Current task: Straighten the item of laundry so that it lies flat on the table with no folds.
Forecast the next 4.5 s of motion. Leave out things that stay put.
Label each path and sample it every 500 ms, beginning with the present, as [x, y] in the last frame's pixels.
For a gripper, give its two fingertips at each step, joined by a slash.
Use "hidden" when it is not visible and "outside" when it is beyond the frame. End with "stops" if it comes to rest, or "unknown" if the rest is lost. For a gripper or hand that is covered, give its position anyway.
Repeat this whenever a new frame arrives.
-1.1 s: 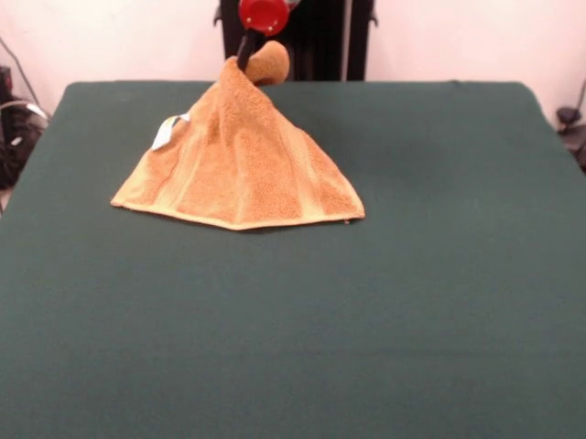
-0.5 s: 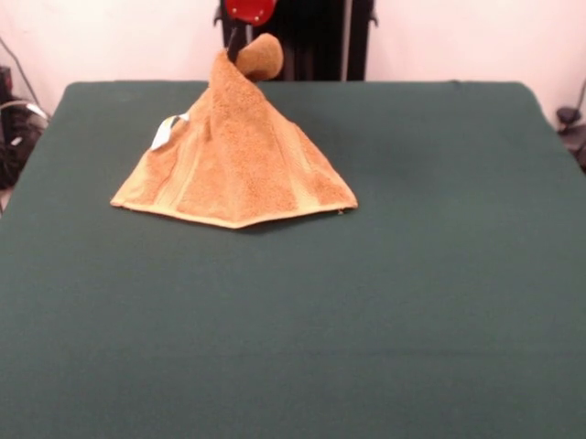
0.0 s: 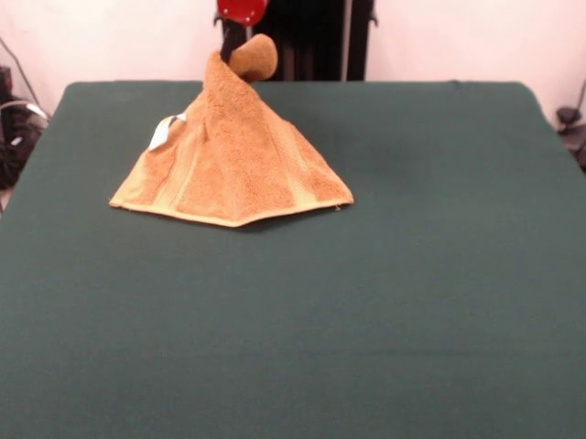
orange towel: [231, 154] [233, 155] [238, 160] [245, 164] [248, 167] [253, 172] [262, 178] [273, 182] [290, 180] [313, 171]
gripper: [220, 57]/[220, 57] [224, 61]/[224, 61] [235, 68]/[235, 68] [254, 77]/[254, 77] [258, 94]/[258, 94] [272, 107]/[272, 107] [299, 117]/[299, 117] [325, 119]/[325, 119] [351, 114]/[351, 114] [379, 104]/[379, 104]

